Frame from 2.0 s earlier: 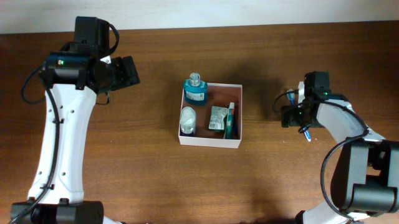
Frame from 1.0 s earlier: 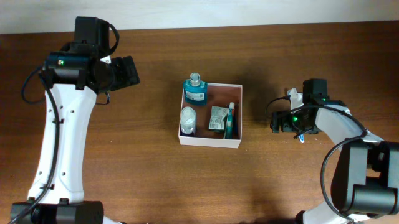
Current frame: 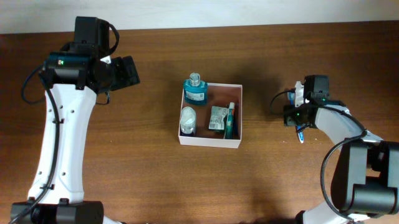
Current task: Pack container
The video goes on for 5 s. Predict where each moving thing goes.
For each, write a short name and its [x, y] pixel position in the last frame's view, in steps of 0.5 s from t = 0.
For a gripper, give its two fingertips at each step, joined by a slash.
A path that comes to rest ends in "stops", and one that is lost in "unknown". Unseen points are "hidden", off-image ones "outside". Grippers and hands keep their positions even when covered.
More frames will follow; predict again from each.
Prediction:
blue and white toothbrush: [296, 116] [295, 116] [294, 116] [291, 110] [277, 94] [241, 104] [234, 110] [231, 113] [229, 114] stops
robot's right gripper: [286, 117]/[303, 117] [291, 119]/[295, 118] [293, 119]/[293, 119] [290, 111]/[290, 111] [274, 95]/[274, 95] [237, 107]/[237, 107] [231, 107]/[232, 107] [230, 112]/[230, 112] [228, 114]/[228, 114] [226, 115]/[227, 115] [224, 115]/[227, 115]

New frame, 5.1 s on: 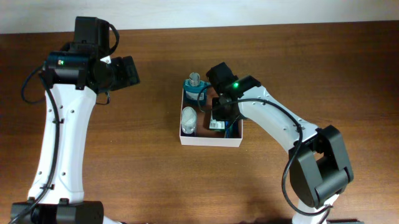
robot's right gripper: [223, 115]/[228, 115] [224, 109]/[240, 108] [242, 107]/[278, 104] [241, 107]/[277, 104] [253, 102]/[290, 99] [306, 145]/[340, 146] [291, 131]/[322, 126] [283, 130]/[314, 125] [270, 139]/[301, 132] stops

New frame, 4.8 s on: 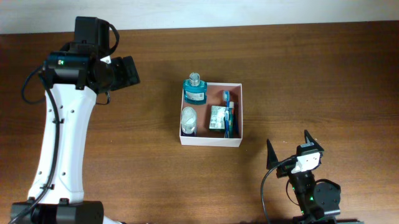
robot's left gripper: [97, 86]/[131, 75] [97, 86]/[131, 75] [86, 84]/[123, 72] [29, 128]/[78, 112] outside/[68, 221] outside outside/[85, 218] [67, 178]/[104, 169] [88, 149]/[120, 142] [96, 142]/[126, 137] [98, 145]/[130, 141]

